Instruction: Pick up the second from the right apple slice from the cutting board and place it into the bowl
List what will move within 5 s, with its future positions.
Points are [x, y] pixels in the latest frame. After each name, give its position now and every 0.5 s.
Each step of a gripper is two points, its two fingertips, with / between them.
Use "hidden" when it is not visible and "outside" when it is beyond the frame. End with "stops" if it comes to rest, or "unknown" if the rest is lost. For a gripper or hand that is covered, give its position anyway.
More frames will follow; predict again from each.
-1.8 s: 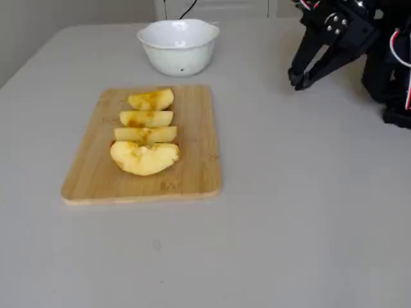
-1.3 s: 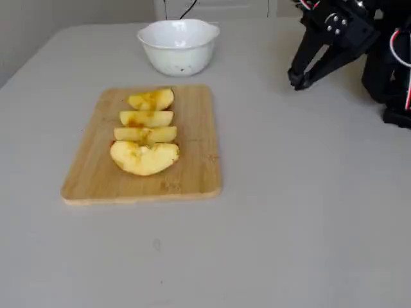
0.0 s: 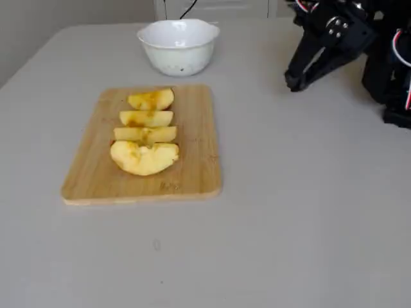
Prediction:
apple slice with brown spot: [146, 119] [146, 119] [146, 119] [146, 119] [146, 119] [146, 119] [142, 111] [137, 103] hidden hidden hidden
black robot gripper: [289, 86]/[293, 90] [235, 92]/[246, 89] [180, 99]/[199, 89] [147, 107]/[170, 92] [144, 119]/[167, 104] [139, 133]/[167, 116] [135, 124]/[159, 109] [132, 115]/[151, 102] outside outside [184, 12]/[191, 6]

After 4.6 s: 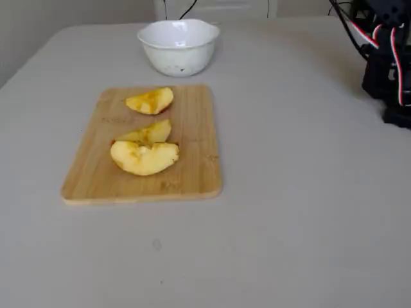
black robot gripper: outside [184, 12]/[191, 6] outside outside outside outside [297, 64]/[301, 69] [294, 76]/[299, 81] stops

